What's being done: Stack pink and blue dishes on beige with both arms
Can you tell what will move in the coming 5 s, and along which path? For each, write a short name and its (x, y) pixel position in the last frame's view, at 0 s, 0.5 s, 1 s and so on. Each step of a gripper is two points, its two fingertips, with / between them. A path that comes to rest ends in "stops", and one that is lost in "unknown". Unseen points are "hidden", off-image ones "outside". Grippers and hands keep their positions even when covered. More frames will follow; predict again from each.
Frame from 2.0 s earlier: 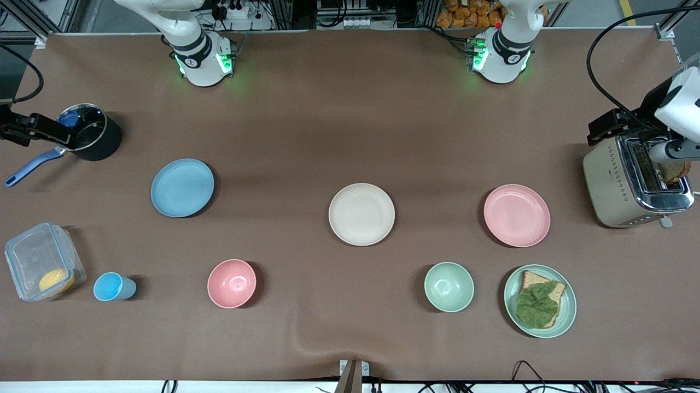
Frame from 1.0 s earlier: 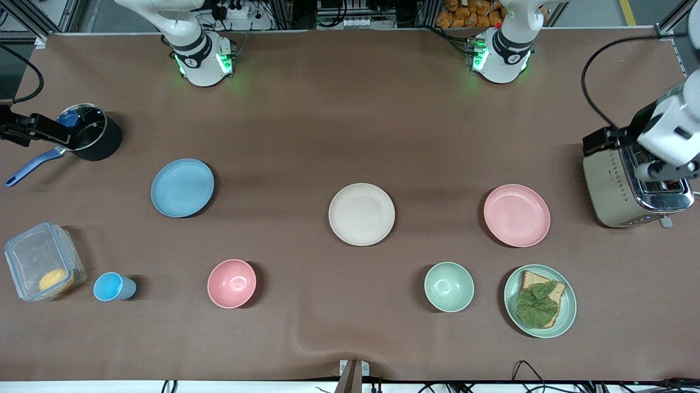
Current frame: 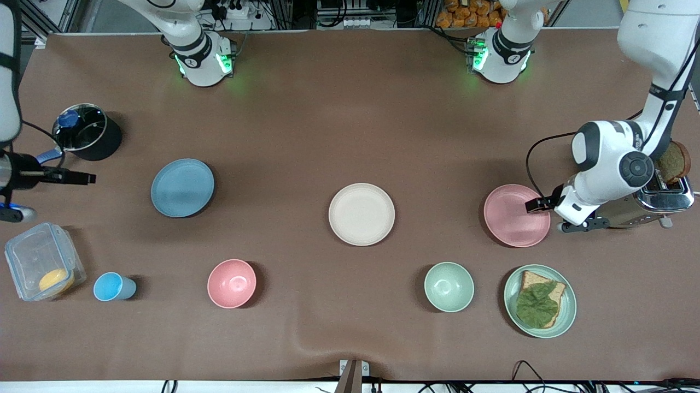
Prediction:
pink plate: (516, 215) (516, 215) (516, 215) (509, 219) (486, 216) (432, 200) (379, 199) (369, 203) (364, 210) stops
blue plate: (183, 188) (183, 188) (183, 188) (183, 188) (183, 189) (186, 195) (181, 195) (179, 196) (192, 199) (204, 200) (215, 200)
robot's left gripper: (529, 211)/(556, 207) (531, 212)/(556, 208) (536, 212)/(553, 209) (543, 216)/(545, 216) (520, 211)/(521, 210) (463, 194)/(464, 194) (408, 195)/(409, 195) (396, 200)/(397, 200) (393, 209)/(394, 209) (391, 211)/(392, 211) (386, 211)/(397, 211)
robot's right gripper: (60, 173)/(93, 178) (93, 194)/(121, 194) (122, 200)/(148, 197) (141, 202)/(166, 198) (151, 202)/(166, 199) (156, 199)/(158, 198) (149, 198)/(150, 198) (144, 200)/(146, 199) (158, 200)/(160, 199) (169, 198)/(171, 198) (179, 197)/(181, 197)

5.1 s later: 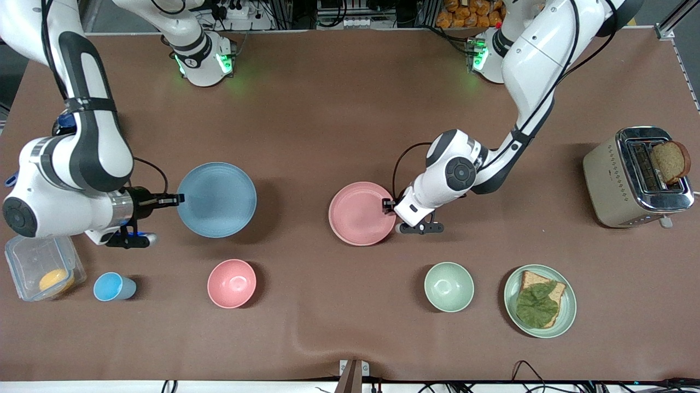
blue plate: (217, 200) (258, 199) (316, 196) (349, 197) (361, 202) (361, 208) stops
robot's left gripper: (385, 212)/(398, 212) (420, 225)/(452, 224) (512, 221)/(551, 218) (545, 202)/(588, 198) (575, 185)/(623, 180) (588, 175)/(637, 171) (584, 175)/(633, 171) (589, 175)/(638, 171) (591, 173)/(640, 169) (587, 169)/(633, 166) (590, 166)/(636, 163)
robot's right gripper: (182, 197)/(183, 197) (223, 194)/(225, 194) (287, 190)/(289, 190) (324, 190)/(326, 190) (330, 195)/(331, 195) (330, 198)/(333, 199) (327, 203)/(346, 206) (302, 213)/(327, 218) (238, 212)/(267, 217) (152, 205)/(184, 211) (89, 174)/(125, 183)

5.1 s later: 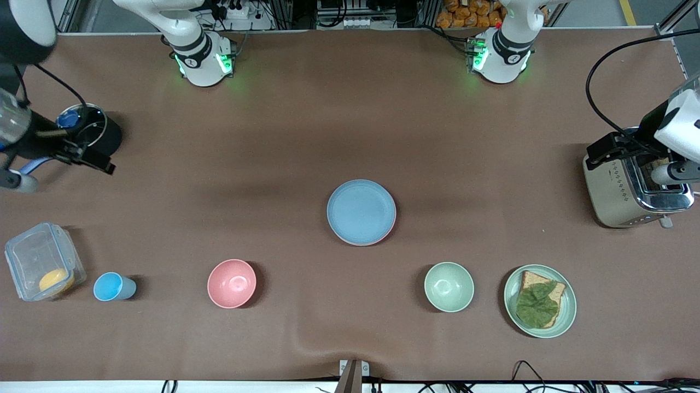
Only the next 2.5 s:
robot's left gripper: (590, 166)/(636, 163) (591, 166)/(636, 162) (609, 161)/(654, 156) (606, 149)/(652, 144) (597, 149)/(644, 147) (596, 149)/(643, 147)
robot's right gripper: (74, 161)/(112, 170) (47, 141)/(90, 145) (40, 142)/(84, 145) (44, 143)/(88, 146) stops

